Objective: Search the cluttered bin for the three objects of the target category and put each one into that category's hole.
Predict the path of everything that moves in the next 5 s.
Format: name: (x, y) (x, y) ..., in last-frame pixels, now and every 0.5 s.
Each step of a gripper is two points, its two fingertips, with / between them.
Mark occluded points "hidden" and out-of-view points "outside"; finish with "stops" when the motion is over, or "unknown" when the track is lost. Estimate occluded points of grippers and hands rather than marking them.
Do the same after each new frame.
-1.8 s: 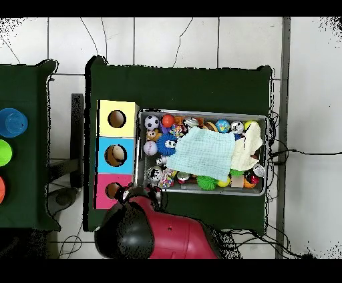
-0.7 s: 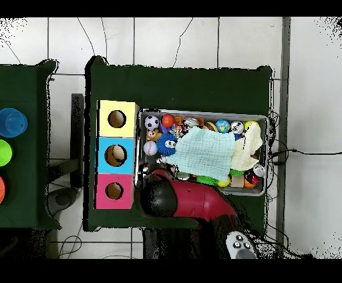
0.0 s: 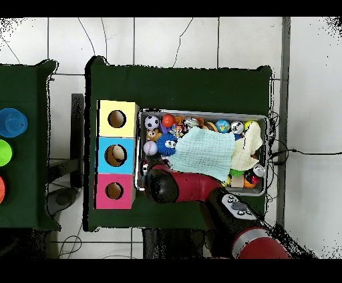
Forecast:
gripper: (148, 160)/(158, 159) (146, 166)/(155, 164) (145, 162)/(155, 160) (149, 159)/(160, 157) (150, 163)/(160, 161) (154, 175)/(165, 172) (162, 178)/(172, 175) (165, 178)/(175, 175) (164, 177)/(174, 174) (161, 177)/(171, 175) (160, 181)/(169, 178)

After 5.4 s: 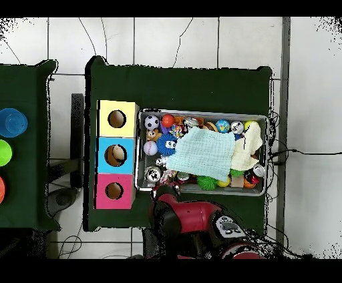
crumpled floral cloth: (167, 178) (166, 178) (166, 178) (168, 176) (168, 173) (164, 169) (159, 167) (152, 169) (138, 169) (126, 170) (118, 171)
gripper: (161, 181)/(170, 179) (166, 180)/(166, 180) (166, 180)/(166, 180) (167, 179)/(167, 179) (169, 178)/(169, 178) (166, 174)/(166, 174) (160, 171)/(160, 171) (154, 175)/(154, 175) (139, 175)/(139, 175) (122, 176)/(122, 176) (110, 176)/(110, 176)

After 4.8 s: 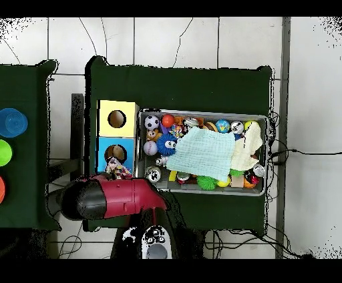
crumpled floral cloth: (118, 170) (118, 171) (118, 156) (114, 145) hidden (108, 113) (108, 107) (112, 103) (123, 108) (136, 115) (133, 119)
gripper: (111, 175)/(111, 175) (111, 176)/(111, 176) (114, 161)/(114, 161) (111, 144)/(111, 144) (109, 138)/(109, 138) (103, 123)/(103, 123) (99, 107)/(99, 107) (102, 104)/(102, 104) (114, 109)/(114, 109) (130, 119)/(130, 119) (127, 124)/(127, 124)

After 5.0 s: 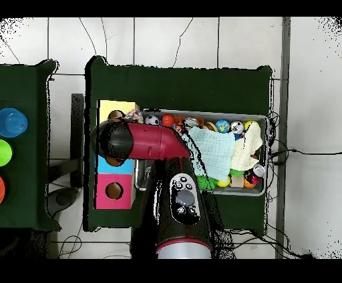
crumpled floral cloth: (133, 119) (121, 121) (105, 125) (105, 126) (105, 126) (106, 125) (111, 121) (112, 118) (112, 119) (113, 117) (114, 115)
gripper: (127, 124)/(127, 124) (115, 127)/(115, 127) (99, 133)/(99, 133) (98, 133)/(98, 133) (98, 133)/(98, 133) (100, 132)/(100, 132) (105, 128)/(105, 128) (105, 124)/(105, 124) (106, 125)/(106, 125) (106, 122)/(106, 122) (109, 118)/(109, 118)

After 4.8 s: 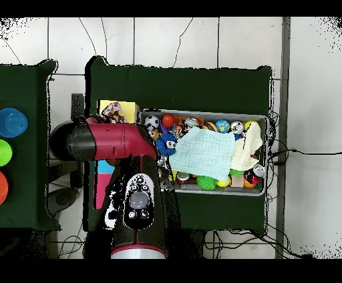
crumpled floral cloth: (113, 114) (116, 115) (117, 118) (118, 120) (118, 121) (118, 122) (117, 130) (116, 134) stops
gripper: (108, 118)/(108, 118) (111, 120)/(111, 120) (113, 124)/(113, 124) (108, 125)/(120, 125) (110, 124)/(121, 124) (109, 125)/(120, 125) (103, 134)/(115, 134) (94, 149)/(107, 150) (93, 142)/(106, 143) (94, 137)/(107, 138) (106, 123)/(119, 124)

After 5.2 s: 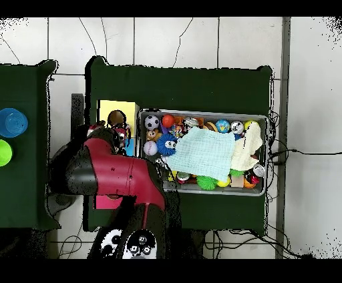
gripper: (109, 121)/(122, 123) (118, 120)/(130, 122) (123, 120)/(135, 122) (122, 120)/(133, 122) (125, 120)/(125, 120) (126, 118)/(126, 118) (123, 118)/(129, 119) (120, 117)/(132, 119) (114, 122)/(126, 124) (108, 138)/(121, 139) (111, 140)/(124, 142)

